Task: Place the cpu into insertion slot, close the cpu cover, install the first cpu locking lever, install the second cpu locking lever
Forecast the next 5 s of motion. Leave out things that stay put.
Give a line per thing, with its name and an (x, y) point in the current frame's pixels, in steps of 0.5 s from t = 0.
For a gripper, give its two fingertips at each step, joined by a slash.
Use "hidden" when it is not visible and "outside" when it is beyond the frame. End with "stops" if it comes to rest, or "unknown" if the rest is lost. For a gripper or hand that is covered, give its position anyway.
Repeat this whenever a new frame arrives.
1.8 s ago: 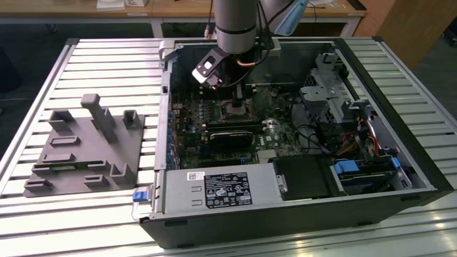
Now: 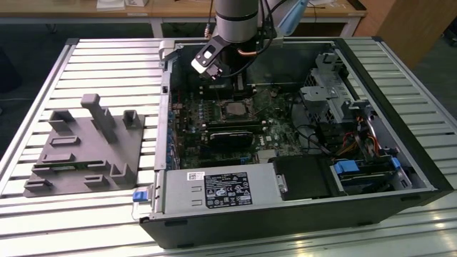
gripper: (238, 104)/(238, 104) (238, 104)/(238, 104) (239, 102)/(239, 102) (239, 99)/(239, 98) (239, 97)/(239, 97) (241, 97)/(241, 97) (246, 96)/(246, 96) (253, 96)/(253, 96) (261, 96)/(261, 95) (269, 95)/(269, 95) (276, 95)/(276, 94)

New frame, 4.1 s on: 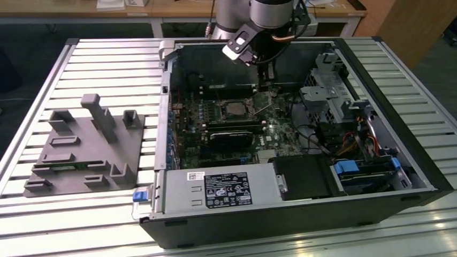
gripper: (262, 95)/(262, 95) (271, 95)/(271, 95) (277, 95)/(277, 94) (279, 96)/(279, 95) (280, 97)/(280, 97) (279, 100)/(279, 99) (278, 102)/(278, 102) (278, 102)/(278, 102) (276, 103)/(276, 102) (271, 104)/(271, 103) (268, 104)/(268, 104)

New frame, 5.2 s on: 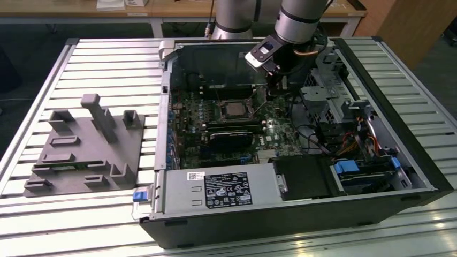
metal CPU locking lever: (261, 106) (260, 106) (258, 106) (256, 105) (253, 105) (251, 105) (249, 106) (247, 106) (245, 107) stops
gripper: (268, 104)/(267, 104) (267, 104)/(267, 104) (265, 103)/(265, 103) (260, 103)/(260, 103) (252, 104)/(252, 104) (251, 104)/(251, 104) (249, 104)/(249, 104) (244, 106)/(244, 105) (238, 107)/(238, 107) (235, 108)/(235, 108) (235, 109)/(235, 109)

